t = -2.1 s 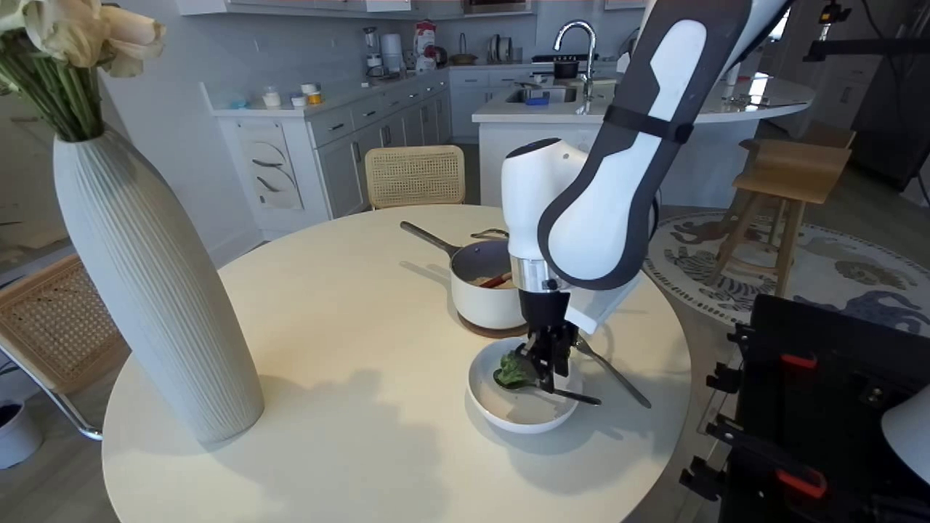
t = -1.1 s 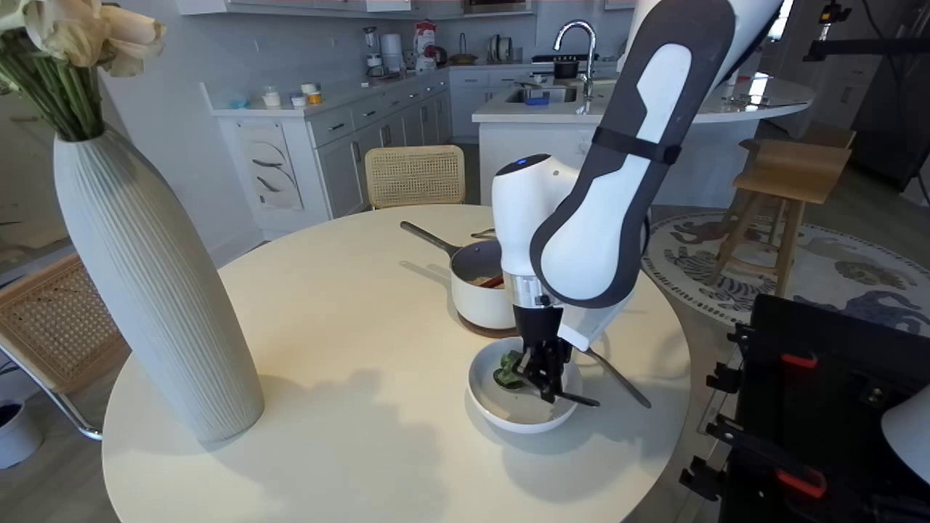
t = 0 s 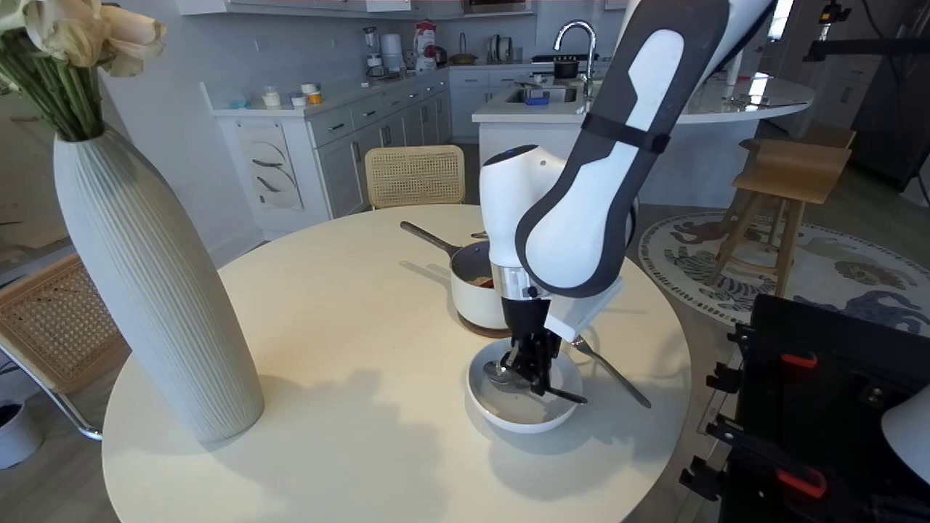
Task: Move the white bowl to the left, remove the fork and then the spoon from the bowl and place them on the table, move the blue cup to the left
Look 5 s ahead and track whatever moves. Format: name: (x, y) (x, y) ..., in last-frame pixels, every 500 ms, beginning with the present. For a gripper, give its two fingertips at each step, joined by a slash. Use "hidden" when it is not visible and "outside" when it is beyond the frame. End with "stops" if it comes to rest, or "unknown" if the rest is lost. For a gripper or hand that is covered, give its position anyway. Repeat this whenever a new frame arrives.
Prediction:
metal spoon: (529, 384) (520, 374) (520, 358) (545, 346) (596, 337) (626, 307) (630, 303) (626, 313) (626, 321) (625, 325) (621, 328)
gripper: (542, 386)/(538, 390) (532, 378)/(528, 382) (527, 360)/(523, 363) (555, 351)/(551, 355) (613, 345)/(609, 349) (637, 310)/(633, 313) (643, 307)/(639, 310) (635, 318)/(631, 321) (637, 325)/(633, 329) (637, 330)/(633, 333) (632, 332)/(628, 335)

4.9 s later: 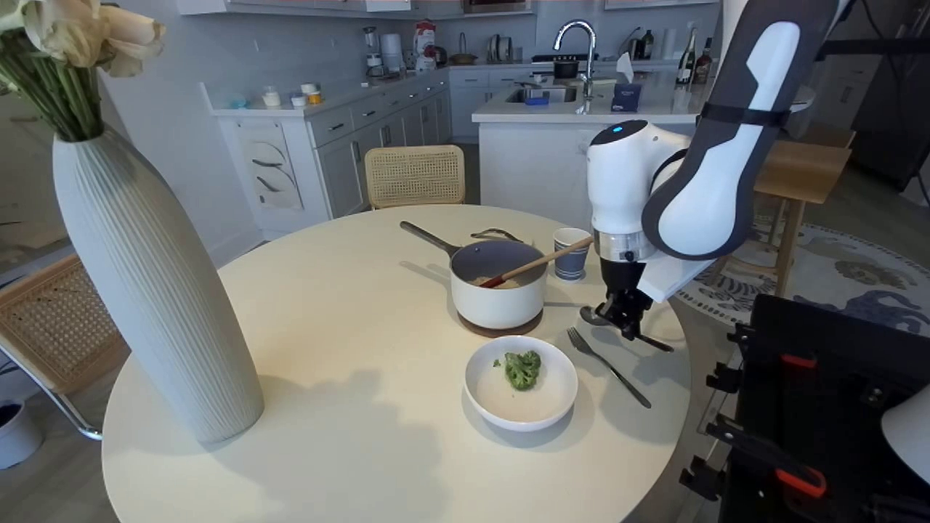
metal spoon: (620, 327) (623, 330) (626, 334) (629, 337) (625, 338) (619, 341) (619, 345) stops
gripper: (632, 332)/(628, 335) (634, 332)/(631, 335) (640, 337)/(636, 340) (641, 342)/(637, 345) (636, 343)/(633, 346) (630, 345)/(627, 348) (628, 345)/(622, 350) (636, 336)/(615, 359) (629, 322)/(602, 353) (620, 308)/(592, 337) (610, 292)/(579, 320)

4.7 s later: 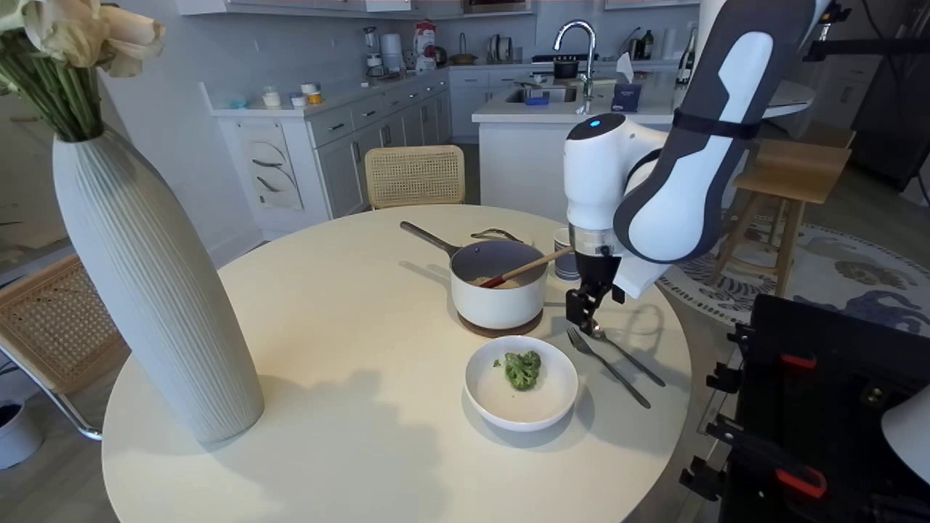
gripper: (616, 301)/(587, 329) (604, 279)/(572, 305) (594, 233)/(554, 249) (603, 198)/(560, 204) (610, 200)/(567, 202) (610, 217)/(569, 216) (614, 228)/(573, 224) (620, 236)/(580, 231) (620, 242)/(581, 237) (605, 245)/(588, 242) (593, 242)/(591, 242)

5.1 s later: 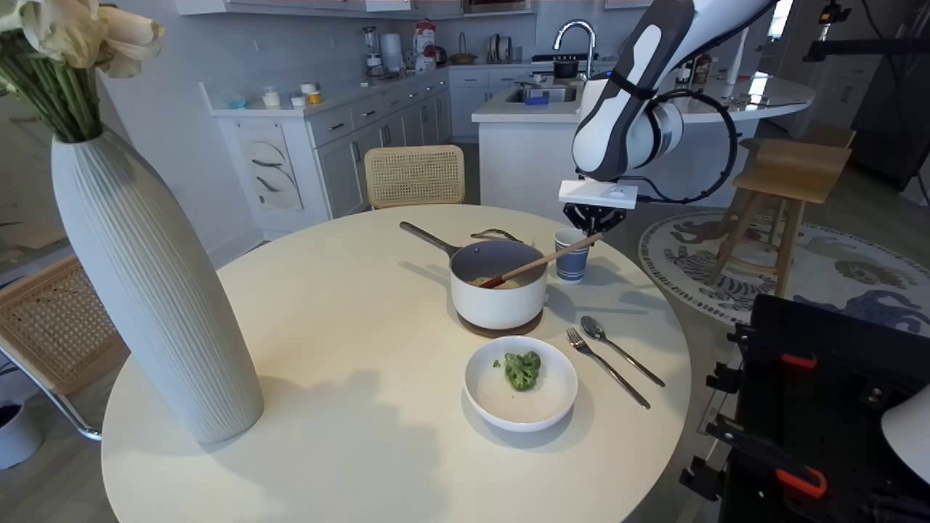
blue paper cup: (571, 254) (566, 233) (555, 206) (527, 190) (497, 207) (470, 244) (439, 287) (407, 330) (384, 364) (382, 379) (389, 388)
gripper: (592, 242)/(591, 242) (587, 229)/(585, 229) (580, 194)/(579, 194) (550, 172)/(548, 171) (520, 188)/(518, 188) (513, 215)/(510, 215) (491, 248)/(489, 248) (440, 293)/(438, 293) (407, 333)/(405, 333) (403, 346)/(401, 347) (412, 354)/(410, 355)

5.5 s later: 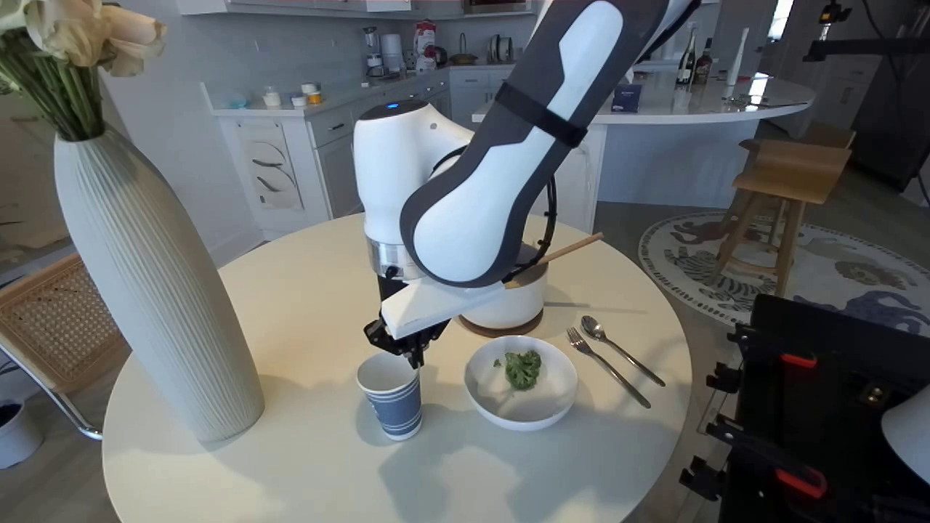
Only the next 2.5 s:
gripper: (416, 362)/(414, 362) (429, 360)/(404, 371) (435, 344)/(382, 367) (429, 296)/(373, 317) (457, 238)/(399, 257) (504, 219)/(448, 243)

